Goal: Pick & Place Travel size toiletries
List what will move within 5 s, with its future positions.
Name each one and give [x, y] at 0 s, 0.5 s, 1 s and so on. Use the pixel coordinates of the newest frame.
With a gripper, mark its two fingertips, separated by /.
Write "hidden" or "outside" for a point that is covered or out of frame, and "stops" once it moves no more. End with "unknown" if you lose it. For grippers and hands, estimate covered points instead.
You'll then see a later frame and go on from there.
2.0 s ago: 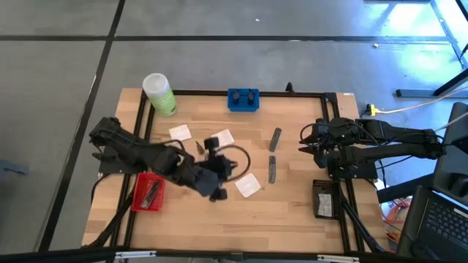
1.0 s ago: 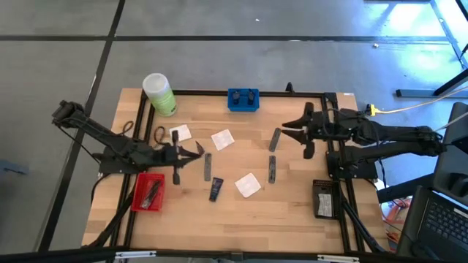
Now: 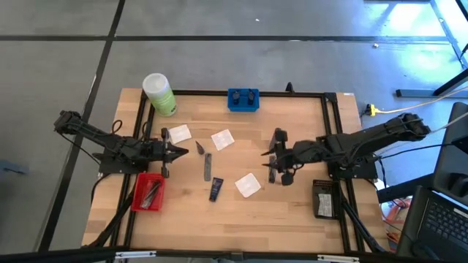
white square packet: [248, 185] [248, 185] [248, 185] [247, 185] [247, 184] [248, 183] [248, 181] [252, 180] [262, 182] [271, 184] [277, 186]
robot's right gripper: [262, 164]/[261, 156] [268, 179]/[267, 172] [265, 189]/[263, 183] [262, 188]/[260, 184] [260, 189]/[258, 185] [259, 189]/[257, 186] [257, 189]/[256, 188] [258, 187]/[258, 187] [272, 191]/[272, 191] [295, 191]/[295, 191] [285, 199]/[284, 196]

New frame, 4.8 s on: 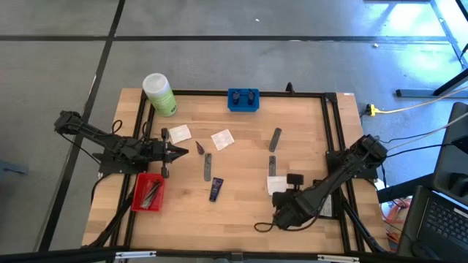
white square packet: [277, 186] [277, 186] [277, 186] [275, 184] [277, 183] [280, 183] [292, 186] hidden hidden hidden hidden
robot's right gripper: [289, 197]/[289, 196] [287, 200]/[286, 193] [288, 198]/[287, 191] [286, 193]/[286, 190] [285, 193]/[285, 193] [287, 193]/[287, 193] [299, 192]/[299, 192] [313, 191]/[313, 191] [317, 194]/[317, 194] [328, 197]/[328, 197] [343, 203]/[343, 203]

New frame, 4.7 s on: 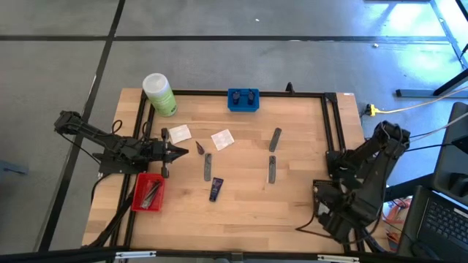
robot's right gripper: [334, 201]/[334, 201] [340, 203]/[340, 203] [339, 190]/[339, 190] [336, 187]/[336, 187] [321, 205]/[321, 205] [311, 208]/[311, 208] [317, 203]/[317, 203] [320, 192]/[320, 192] [318, 187]/[320, 185] [305, 177]/[309, 172] [277, 164]/[279, 160]

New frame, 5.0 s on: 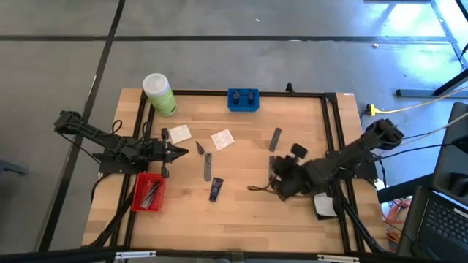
robot's left gripper: [189, 151]/[189, 152] [189, 151]/[189, 152] [189, 151]/[189, 152] [189, 152]/[189, 152] [189, 152]/[189, 152] [189, 152]/[189, 152] [189, 151]/[189, 152] [189, 151]/[189, 152] [189, 151]/[189, 152] [185, 133]/[185, 133] [188, 140]/[188, 141]
robot's right gripper: [277, 164]/[279, 160] [269, 159]/[269, 158] [266, 156]/[266, 156] [279, 149]/[280, 149] [287, 145]/[287, 144] [289, 143]/[290, 141] stops

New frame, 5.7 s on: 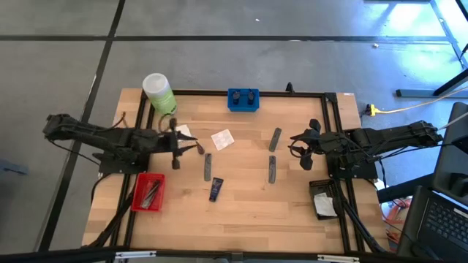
small dark toiletry tube: [200, 148] [200, 148] [200, 148] [200, 148] [200, 148] [199, 148] [215, 133] [232, 112] [241, 97] [245, 93] [244, 92]
robot's left gripper: [198, 140]/[198, 145] [199, 141]/[199, 148] [198, 141]/[197, 148] [198, 142]/[197, 149] [198, 143]/[197, 148] [197, 144]/[197, 146] [206, 137]/[206, 137] [227, 110]/[227, 110] [239, 92]/[239, 92] stops

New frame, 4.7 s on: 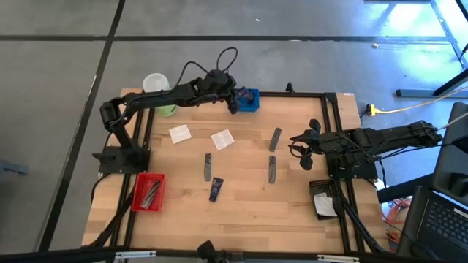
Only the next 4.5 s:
small dark toiletry tube: [245, 93] [243, 93] [240, 96] [239, 99] stops
robot's left gripper: [239, 91]/[239, 91] [238, 90]/[238, 90] [239, 94]/[239, 94] [240, 96]/[240, 96] [242, 91]/[244, 94] [239, 104]/[240, 107] [223, 132]/[223, 135] [223, 140]/[223, 142] [236, 140]/[236, 144] [249, 152]/[246, 160]

